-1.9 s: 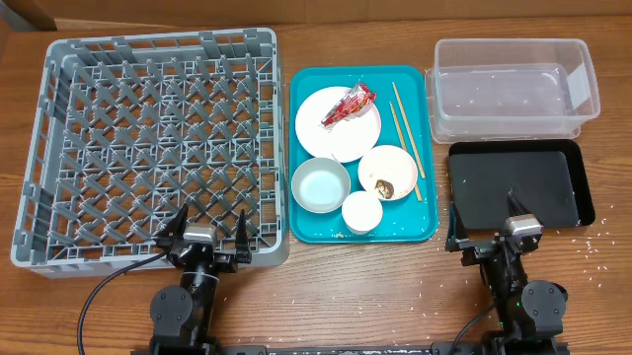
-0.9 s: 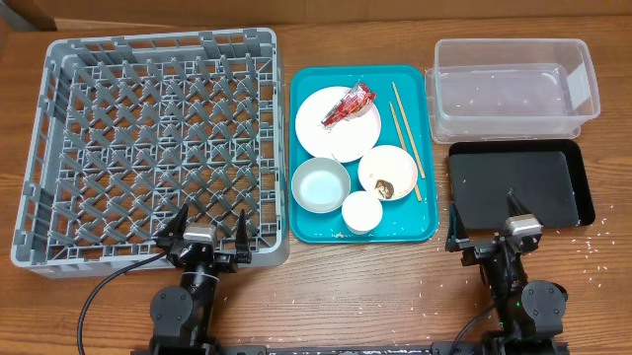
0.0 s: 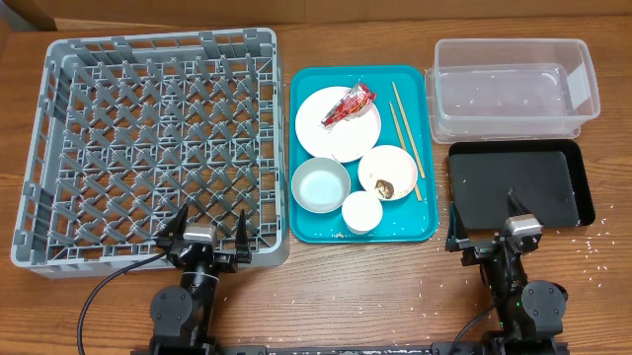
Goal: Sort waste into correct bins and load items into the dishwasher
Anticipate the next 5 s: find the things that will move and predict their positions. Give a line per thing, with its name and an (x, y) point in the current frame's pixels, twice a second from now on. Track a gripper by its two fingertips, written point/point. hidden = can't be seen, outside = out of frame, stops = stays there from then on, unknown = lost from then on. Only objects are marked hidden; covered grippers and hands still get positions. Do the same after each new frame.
red foil wrapper: (350, 105) (350, 105) (350, 105) (350, 105) (350, 105) hidden (367, 96) hidden hidden (482, 92) (486, 91)
crumpled white napkin: (347, 135) (347, 135) (347, 135) (347, 135) (347, 135) (346, 135) (346, 137) (348, 128) (483, 56) (462, 106) (462, 106)
robot's right gripper: (453, 203)/(507, 195) (440, 209)/(489, 192) (426, 161)/(467, 129) (332, 74)/(369, 66) (322, 100)/(360, 102) (320, 108)/(362, 116) (345, 125)/(360, 128) (361, 106)/(362, 107) (504, 51)/(504, 51) (462, 72)/(499, 99) (436, 65)/(479, 85)

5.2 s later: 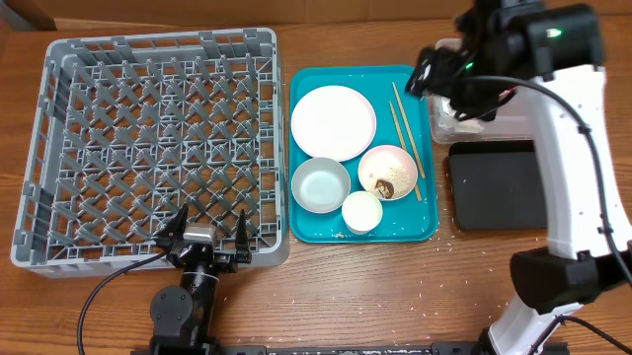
small pink bowl: (387, 173) (387, 173) (389, 174) (391, 175) (393, 177) (401, 154) (434, 149) (475, 155) (488, 167) (501, 157) (502, 154)
white rice: (388, 178) (388, 178) (390, 180) (393, 181) (395, 183) (402, 160) (439, 158) (486, 167) (504, 194) (499, 198) (499, 198)
brown food scrap: (384, 188) (384, 188) (386, 189) (388, 190) (390, 191) (396, 167) (434, 164) (484, 172) hidden (510, 185) (512, 185)
robot's right gripper: (408, 96)/(451, 110) (374, 145)/(410, 150) (362, 158)/(383, 159) (350, 170)/(370, 172) (367, 175)/(369, 175) (372, 152)/(372, 152) (464, 121)/(464, 121) (496, 138)/(496, 138) (494, 157)/(494, 157) (519, 143)/(519, 144) (522, 139)/(522, 140)

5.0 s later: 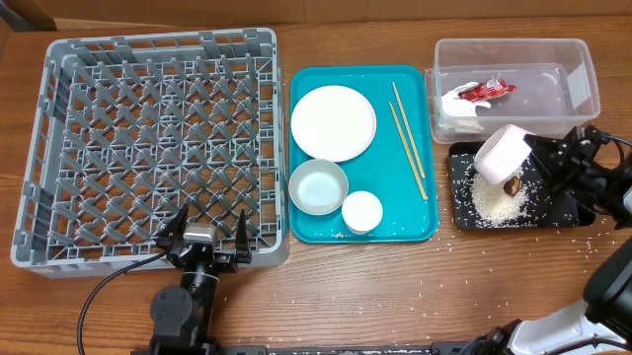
small pink bowl: (502, 154) (494, 158) (416, 150) (403, 171) (397, 172) (389, 170) stops
white cup: (361, 212) (361, 212) (361, 212) (361, 212) (361, 212) (361, 212) (363, 212) (374, 194) (390, 164) (406, 134) (404, 126)
robot's left gripper: (187, 209)/(239, 212) (187, 209)/(239, 212) (187, 209)/(239, 212) (187, 209)/(239, 212) (187, 209)/(239, 212) (187, 209)/(239, 212) (187, 209)/(239, 212) (187, 209)/(239, 212) (191, 210)/(234, 206) (222, 206)/(196, 196) (237, 162)/(243, 136)
robot's right gripper: (522, 139)/(522, 140) (500, 140)/(500, 140) (396, 146)/(397, 146) (379, 169)/(379, 169) (367, 173)/(374, 172) (363, 144)/(381, 144) (376, 199)/(394, 201) (386, 219)/(387, 219) (434, 157)/(435, 157) (430, 139)/(430, 139) (428, 136)/(428, 136)

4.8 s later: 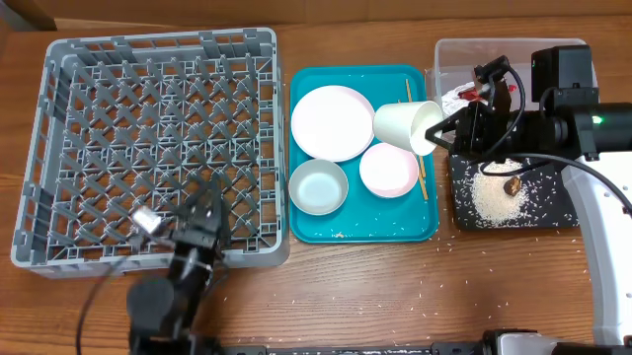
white cup: (407, 126) (400, 125) (361, 142) (350, 146) (358, 149) (286, 99) (220, 58) (161, 29) (103, 1) (133, 37) (163, 73)
robot's left gripper: (220, 201)/(210, 182) (296, 122)/(304, 92) (347, 162)/(351, 128) (348, 161)/(351, 133) (353, 157)/(355, 141) (312, 114)/(310, 104) (205, 71)/(200, 65) (131, 35)/(120, 23) outside outside (85, 4)/outside
robot's right gripper: (428, 136)/(429, 136) (419, 134)/(419, 134) (380, 149)/(380, 149) (369, 149)/(369, 149) (365, 146)/(369, 146) (411, 123)/(419, 130) (424, 132)/(438, 142) (425, 134)/(443, 145) stops

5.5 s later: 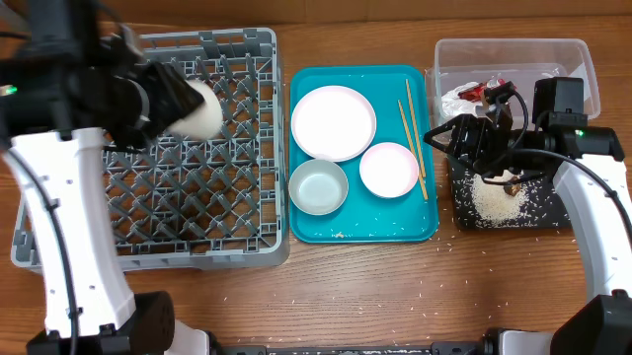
white cup: (194, 109) (232, 181) (247, 211) stops
robot's left gripper: (172, 133)/(197, 117) (219, 198)/(246, 189) (236, 216)/(260, 208) (225, 211)/(265, 199) (281, 154)/(317, 153) (306, 143)/(337, 156) (314, 161)/(339, 171) (332, 183)/(351, 184) (336, 188)/(354, 188) (310, 169)/(344, 172) (296, 153)/(320, 164)

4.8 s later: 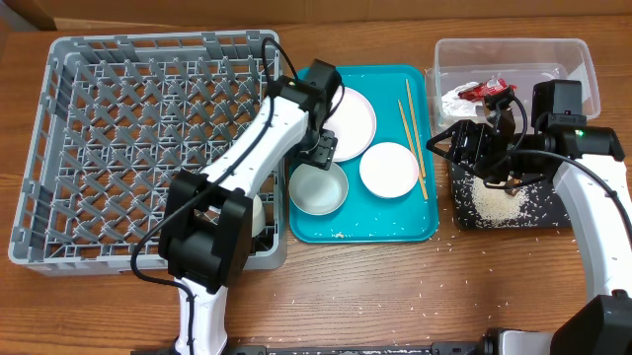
grey bowl: (318, 187) (318, 187) (328, 167) (335, 151) hidden (223, 46) (228, 57) (242, 71) (250, 81) (254, 86) (254, 86)
robot's left gripper: (290, 152)/(321, 161) (300, 163)/(319, 173) (307, 177)/(307, 177) (281, 81)/(281, 81) (202, 44)/(202, 44) (207, 53)/(208, 53) (214, 68)/(224, 71) (230, 106)/(252, 113) (253, 100)/(287, 106) (348, 139)/(380, 142) (354, 166)/(374, 165)
robot's right gripper: (428, 146)/(453, 160) (428, 146)/(453, 160) (429, 147)/(454, 161) (429, 146)/(454, 159) (430, 145)/(456, 158) (433, 148)/(461, 161) (434, 148)/(462, 162) (434, 148)/(462, 162) (435, 149)/(461, 161) (503, 113)/(540, 138) (528, 135)/(570, 168)

